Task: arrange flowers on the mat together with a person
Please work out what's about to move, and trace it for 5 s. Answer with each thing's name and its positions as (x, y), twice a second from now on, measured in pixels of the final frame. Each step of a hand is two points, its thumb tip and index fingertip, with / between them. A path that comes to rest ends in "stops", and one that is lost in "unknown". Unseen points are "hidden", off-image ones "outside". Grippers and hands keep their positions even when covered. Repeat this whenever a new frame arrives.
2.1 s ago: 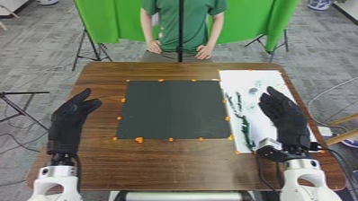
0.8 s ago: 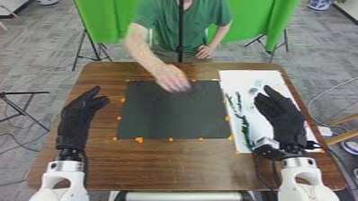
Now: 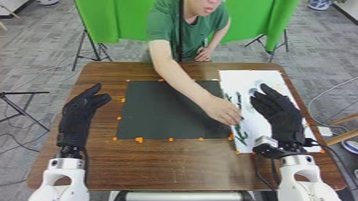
bright green leafy stem: (240, 131) (199, 128) (159, 124) (143, 123) stops
olive branching sprig: hidden hidden hidden hidden hidden (290, 130) (290, 130) (290, 130) (289, 130) (282, 118) (250, 101)
left robot hand: (110, 98)/(100, 84) (110, 98)/(100, 85) (109, 98)/(99, 85) (107, 99)/(97, 87) (106, 102)/(95, 89) (105, 104)/(95, 91) (105, 104)/(95, 91) (104, 105)/(94, 92) (104, 106)/(94, 92) (104, 106)/(95, 93) (106, 107)/(97, 94)
right robot hand: (251, 99)/(261, 84) (249, 99)/(260, 85) (248, 100)/(259, 85) (247, 100)/(257, 85) (264, 104)/(274, 93) (295, 111)/(304, 106) (296, 124)/(313, 117) (290, 131)/(305, 125) (289, 134)/(299, 130) (283, 124)/(292, 122) (250, 107)/(259, 107)
human hand on the left: (238, 112)/(242, 119) (201, 112)/(202, 120) (163, 112)/(162, 120) (150, 113)/(147, 120) (148, 73)/(142, 77) (161, 42)/(162, 51) stops

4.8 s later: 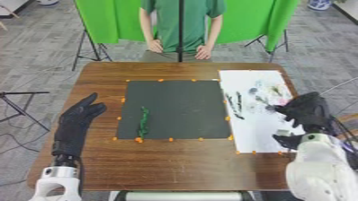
olive branching sprig: (275, 102) (212, 100) (186, 112) (179, 114) (172, 116) (164, 117) (157, 118) (157, 119) (158, 122) (159, 125) (159, 126)
left robot hand: (105, 107)/(96, 94) (107, 107)/(99, 95) (92, 108)/(83, 97) (93, 110)/(85, 98) (94, 112)/(86, 100) (96, 113)/(87, 100) (96, 113)/(88, 100) stops
right robot hand: (274, 108)/(282, 107) (214, 107)/(223, 106) (186, 117)/(195, 114) (177, 119)/(185, 116) (168, 121)/(176, 118) (161, 122)/(170, 119) (161, 123)/(169, 119) (163, 123)/(171, 119) (170, 119)/(181, 116) (177, 116)/(190, 114) (174, 121)/(189, 117)

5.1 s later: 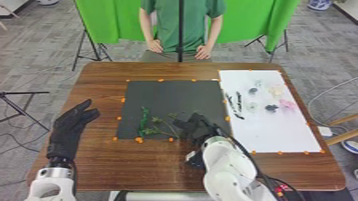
dark forked stem: (235, 105) (235, 105) (235, 105) (235, 105) (235, 105) (235, 104) (231, 105) (202, 119) (200, 121) stops
left robot hand: (98, 113)/(91, 100) (99, 113)/(91, 100) (100, 113)/(91, 101) (95, 113)/(87, 101) (86, 111)/(78, 102) (84, 111)/(77, 102) (85, 112)/(77, 102) (87, 113)/(79, 102) stops
right robot hand: (173, 122)/(189, 117) (167, 122)/(183, 118) (167, 118)/(183, 115) (196, 106)/(212, 100) (246, 93)/(262, 78) (265, 95)/(280, 79) (271, 102)/(285, 87) (269, 104)/(282, 89) (268, 105)/(281, 90) (264, 108)/(275, 92) (250, 99)/(258, 89)
human hand on the left: (161, 42)/(162, 51) (161, 42)/(162, 51) (161, 42)/(162, 51) (160, 48)/(160, 57) (159, 59)/(157, 66) (192, 80)/(191, 86) (229, 103)/(227, 108) (199, 116)/(197, 121) (165, 67)/(162, 73) (156, 43)/(155, 50) (159, 44)/(159, 53)

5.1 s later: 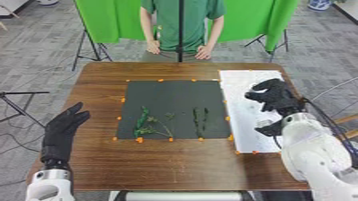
white flower: (252, 107) (252, 107) (252, 107) (252, 107) (245, 106) (209, 108) (174, 110) (138, 112) stops
left robot hand: (89, 114)/(82, 103) (89, 114)/(82, 103) (91, 114)/(83, 104) (91, 115)/(84, 104) (91, 116)/(84, 104) (93, 115)/(87, 105) (96, 115)/(89, 105) (98, 115)/(92, 105) (93, 115)/(86, 105) (87, 121)/(79, 111) (89, 122)/(82, 112)
right robot hand: (246, 95)/(253, 88) (256, 97)/(267, 87) (249, 103)/(258, 95) (247, 109)/(251, 102) (239, 104)/(244, 99) (203, 105)/(205, 100) (167, 106)/(165, 102) (130, 107)/(125, 103) (129, 100)/(123, 92) (201, 28)/(183, 7) (290, 72)/(310, 47)
human hand on the left: (159, 44)/(159, 53) (159, 44)/(159, 53) (159, 44)/(159, 53) (159, 44)/(159, 53) (159, 44)/(159, 53) (159, 44)/(159, 53) (159, 44)/(159, 53) (159, 44)/(159, 53) (159, 44)/(159, 53) (152, 47)/(148, 55) (147, 50)/(145, 57)

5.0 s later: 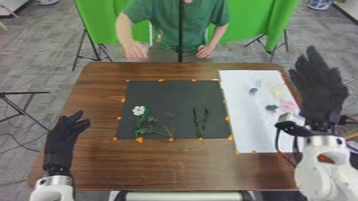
dark blue flower: (271, 108) (271, 108) (266, 106) (230, 99) (148, 102) stops
pink flower: (287, 105) (287, 105) hidden hidden (287, 105) (287, 105) (287, 105) (287, 105) (287, 105) (284, 104) (269, 83)
left robot hand: (89, 122)/(82, 112) (93, 121)/(86, 111) (99, 117)/(94, 107) stops
right robot hand: (290, 72)/(310, 47) (274, 113)/(287, 95) (268, 110)/(279, 91) (261, 108)/(271, 92) (261, 111)/(271, 94) (263, 111)/(271, 95) (301, 104)/(308, 91) (291, 95)/(303, 84) (281, 102)/(293, 94) (286, 108)/(290, 101) (275, 87)/(278, 80)
human hand on the left: (147, 50)/(145, 57) (253, 95)/(250, 101) (267, 101)/(265, 106) (232, 98)/(228, 102) (148, 98)/(145, 104) (133, 34)/(128, 41) (161, 43)/(162, 51) stops

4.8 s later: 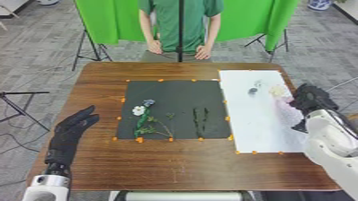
pink flower: (285, 100) (245, 59) (152, 92) (146, 115) (149, 121) (153, 119) (155, 117) (156, 115) (154, 115) (152, 118) (150, 126)
left robot hand: (98, 117)/(94, 107) (100, 117)/(95, 107) (101, 114)/(96, 104) (103, 114)/(98, 103) (104, 114)/(100, 104) (105, 115)/(102, 105) stops
right robot hand: (290, 104)/(294, 97) (252, 61)/(254, 54) (158, 89)/(156, 82) (150, 112)/(146, 104) (153, 118)/(149, 110) (157, 118)/(152, 110) (159, 116)/(153, 108) (161, 114)/(155, 106) (160, 114)/(155, 105) (160, 117)/(153, 108) (158, 118)/(151, 110)

